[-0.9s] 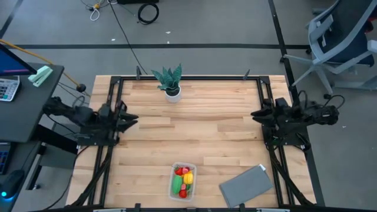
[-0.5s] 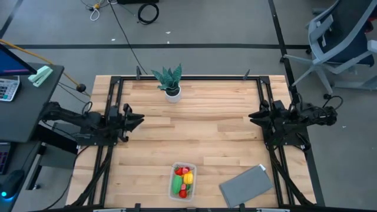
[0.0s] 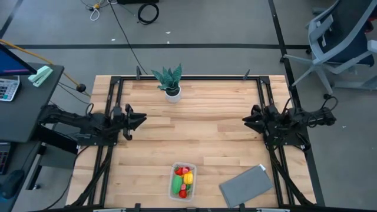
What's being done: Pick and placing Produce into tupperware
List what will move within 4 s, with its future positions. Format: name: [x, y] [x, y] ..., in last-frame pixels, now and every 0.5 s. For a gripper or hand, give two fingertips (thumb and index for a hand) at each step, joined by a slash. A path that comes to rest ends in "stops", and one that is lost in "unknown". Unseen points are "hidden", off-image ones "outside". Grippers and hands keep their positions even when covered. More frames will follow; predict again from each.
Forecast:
human hand: outside outside outside outside outside outside [15, 168]/[26, 175] [13, 172]/[25, 177] [12, 176]/[24, 179]
robot's right gripper: [245, 123]/[243, 119] [239, 128]/[237, 125] [236, 130]/[234, 127] stops

